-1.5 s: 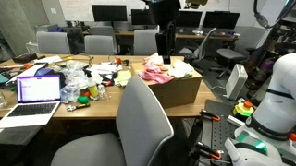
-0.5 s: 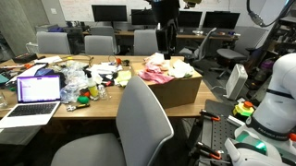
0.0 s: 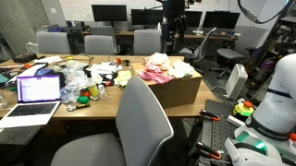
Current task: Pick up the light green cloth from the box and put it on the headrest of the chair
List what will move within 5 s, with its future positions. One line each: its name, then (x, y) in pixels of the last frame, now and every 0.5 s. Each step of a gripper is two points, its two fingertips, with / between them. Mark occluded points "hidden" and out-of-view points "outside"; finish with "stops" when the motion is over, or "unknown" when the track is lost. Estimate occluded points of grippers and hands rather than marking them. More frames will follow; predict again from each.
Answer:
gripper: (182, 43)/(172, 51) (189, 54)/(176, 57) (192, 63)/(177, 65) (194, 70)/(179, 70) (198, 70)/(183, 70) (199, 62)/(183, 61) (196, 58)/(182, 57) (195, 64)/(182, 63) (194, 71)/(181, 69) (196, 76)/(182, 75) (196, 79)/(183, 77)

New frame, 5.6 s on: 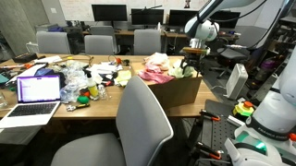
light green cloth: (181, 69) (181, 69) (181, 70) (181, 70) (181, 69) (181, 68) (181, 66) (185, 63) (192, 66) (208, 64) (221, 56)
gripper: (197, 77)/(184, 75) (196, 76)/(185, 74) (192, 76)/(188, 76) (189, 74)/(189, 74) (187, 67)/(187, 67) (184, 58)/(183, 57) (181, 50)/(180, 50) (186, 41)/(186, 41) (205, 27)/(204, 27) (221, 17)/(220, 17) (239, 2)/(238, 1)

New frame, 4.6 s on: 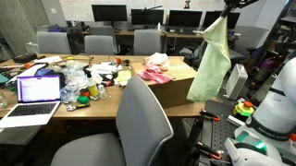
light green cloth: (212, 64) (224, 55) (233, 47) (240, 39) (247, 31) (226, 33) (204, 35) (187, 38) (183, 46) (173, 50) (163, 53)
gripper: (223, 16)/(222, 16) outside outside outside outside outside outside outside outside outside outside

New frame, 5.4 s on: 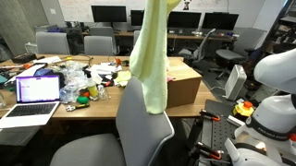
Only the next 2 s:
light green cloth: (151, 53) (146, 96) stops

